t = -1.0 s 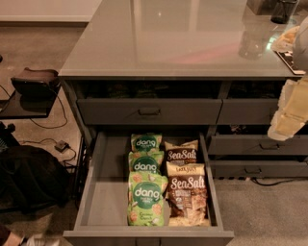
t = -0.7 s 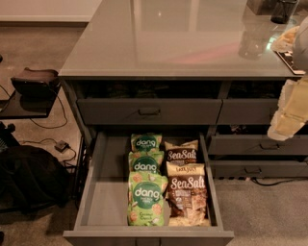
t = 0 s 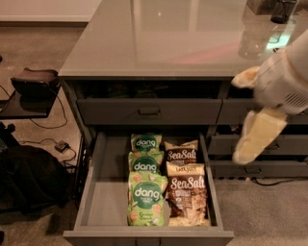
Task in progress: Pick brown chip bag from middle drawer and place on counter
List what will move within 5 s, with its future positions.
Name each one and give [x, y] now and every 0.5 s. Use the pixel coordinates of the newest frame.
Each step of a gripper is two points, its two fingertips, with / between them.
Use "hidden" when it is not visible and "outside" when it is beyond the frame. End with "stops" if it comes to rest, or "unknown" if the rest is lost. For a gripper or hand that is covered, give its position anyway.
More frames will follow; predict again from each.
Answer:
robot gripper with yellow fingers: [239, 160]/[233, 82] [199, 177]/[203, 113] [174, 182]/[185, 128] [164, 183]/[176, 135] [166, 190]/[172, 145] [171, 200]/[176, 158] [179, 208]/[183, 169] [184, 209]/[190, 172] [185, 203]/[193, 168] [183, 198]/[194, 162] [176, 197]/[189, 160]

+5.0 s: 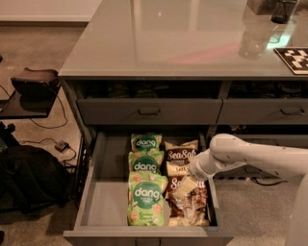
brown Sea Salt chip bag: [187, 194] [187, 194] [187, 195] [187, 195] [188, 196] [188, 196] [188, 194] [189, 193] [194, 181] [202, 161] [207, 143]
robot gripper with yellow fingers: [176, 197]/[189, 160] [175, 199]/[187, 163] [173, 201]/[184, 167] [174, 201]/[184, 171] [176, 201]/[184, 175] [178, 199]/[183, 178] [180, 194]/[184, 178] [181, 189]/[184, 177] [189, 174]/[191, 164] [195, 156]/[198, 146] [201, 138]/[203, 128]

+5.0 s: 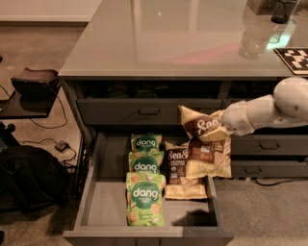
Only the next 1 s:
brown Sea Salt chip bag: [207, 143] [214, 129] [221, 115]
robot gripper with yellow fingers: [201, 138]/[203, 128] [208, 125]/[209, 114] [214, 111]/[216, 101]

